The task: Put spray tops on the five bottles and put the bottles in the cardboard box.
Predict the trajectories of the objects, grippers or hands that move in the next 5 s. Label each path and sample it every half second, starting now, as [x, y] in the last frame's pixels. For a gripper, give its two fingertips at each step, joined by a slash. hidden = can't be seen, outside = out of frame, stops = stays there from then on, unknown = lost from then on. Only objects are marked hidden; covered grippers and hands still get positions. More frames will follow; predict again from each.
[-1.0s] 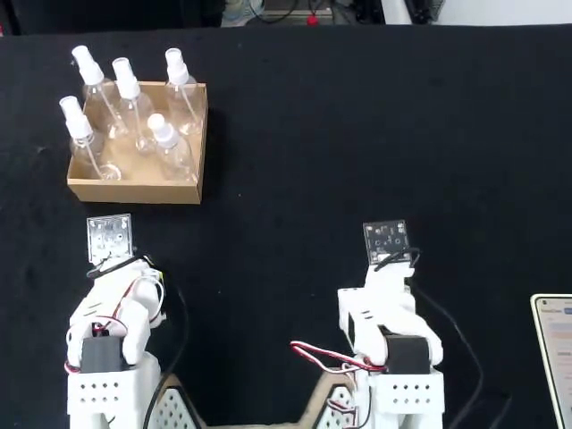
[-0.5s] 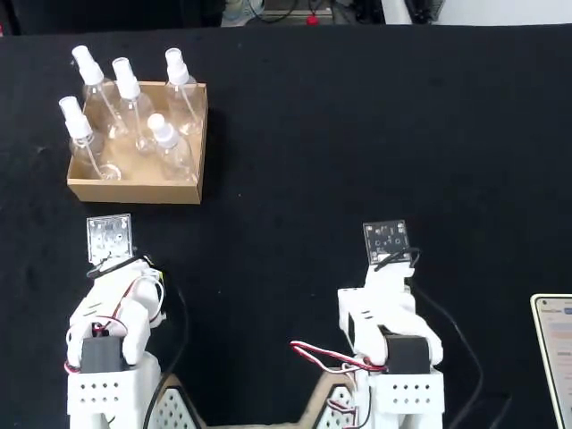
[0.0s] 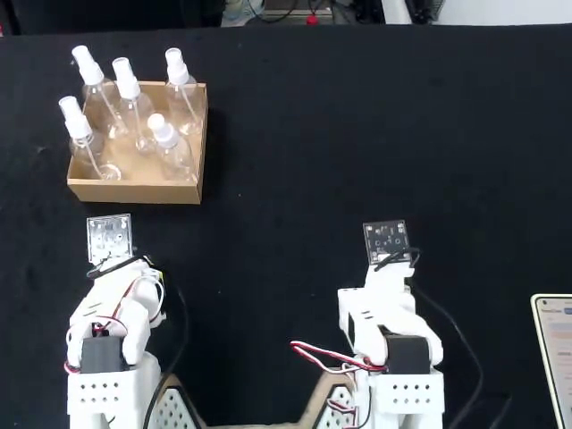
left gripper: [140, 288]/[148, 288] [140, 288]/[148, 288] [140, 288]/[148, 288] [140, 288]/[148, 288] [140, 288]/[148, 288] [140, 288]/[148, 288] [140, 288]/[148, 288] [140, 288]/[148, 288] [140, 289]/[148, 289] [140, 295]/[148, 295] [139, 301]/[148, 301]

